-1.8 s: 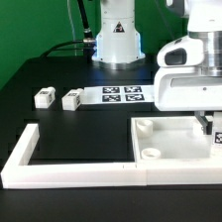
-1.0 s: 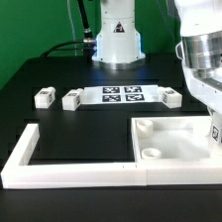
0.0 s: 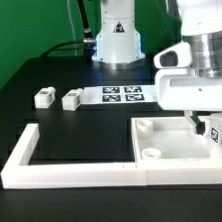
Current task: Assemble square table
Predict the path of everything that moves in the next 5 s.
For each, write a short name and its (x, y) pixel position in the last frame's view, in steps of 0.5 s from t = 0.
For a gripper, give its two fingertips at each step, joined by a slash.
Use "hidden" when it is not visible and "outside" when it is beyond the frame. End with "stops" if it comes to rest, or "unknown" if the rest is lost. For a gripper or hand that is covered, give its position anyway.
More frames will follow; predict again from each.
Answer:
gripper: (204, 133)/outside (198, 133)/outside (210, 131)/outside (218, 127)/outside outside outside (220, 106)/outside (220, 101)/outside outside (212, 79)/outside (207, 86)/outside

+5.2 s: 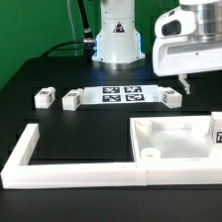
white table leg with tags: (170, 97) (170, 97) (170, 97) (170, 97) (170, 97) (170, 97) (170, 97) (170, 92) (169, 70) (172, 68) (172, 69)
gripper: (194, 90)/outside (190, 91)/outside (172, 95)/(199, 88) (172, 92)/(198, 85) (166, 94)/(192, 86) (163, 96)/(187, 89) (169, 94)/(180, 91) (168, 92)/(180, 89) (158, 54)/(172, 50) (157, 60)/(172, 57) (163, 57)/(180, 54)

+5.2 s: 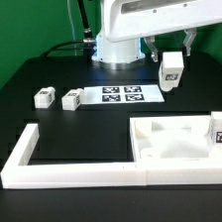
white table leg with tags: (171, 71) (161, 92) (146, 97) (145, 110) (154, 122) (152, 126) (151, 130) (149, 133) stops
gripper: (162, 62)/(179, 59) (150, 79)/(169, 76) (136, 78)/(156, 77) (138, 96)/(157, 95) (142, 105)/(160, 104) (143, 110)/(161, 109) (142, 114)/(160, 114) (134, 115)/(168, 113) (130, 115)/(171, 113) (131, 120)/(171, 117) (129, 127)/(170, 124)

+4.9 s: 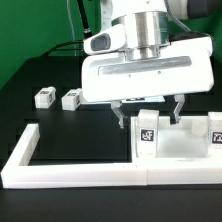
white table leg with tags: (147, 135) (147, 135) (149, 134) (150, 134) (151, 135) (152, 135) stops
gripper: (130, 127)/(170, 124) (134, 124)/(174, 121) (142, 126)/(162, 124) (140, 127)/(158, 126) (151, 126)/(159, 132) (153, 125)/(160, 134) (145, 119)/(178, 128) (138, 129)/(179, 126) (141, 130)/(166, 129) (142, 129)/(156, 133) (148, 126)/(150, 134)

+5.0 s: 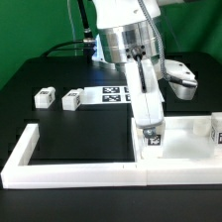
white table leg with tags: (153, 137) (153, 137) (153, 137) (152, 137) (154, 136) (147, 138) (147, 138) (147, 138) (150, 137) stops
gripper: (148, 126)/(150, 134) (139, 128)/(164, 139) (135, 129)/(174, 133) (144, 130)/(163, 133) (152, 127)/(160, 134) (147, 130)/(146, 138) (139, 127)/(163, 140) (132, 132)/(172, 135) (142, 132)/(160, 135) (149, 129)/(158, 136) (153, 128)/(151, 137)

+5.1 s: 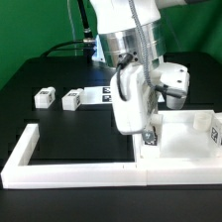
white square tabletop: (177, 138) (176, 139) (174, 141) stops
gripper: (153, 128)/(150, 137) (153, 128)/(146, 136) (164, 118)/(149, 135) (180, 89)/(167, 104) (180, 90)/(170, 105) (170, 82)/(172, 97) (168, 89)/(171, 102) (165, 109)/(168, 124) (161, 116)/(163, 131) (162, 121)/(163, 124) (162, 122)/(163, 124)

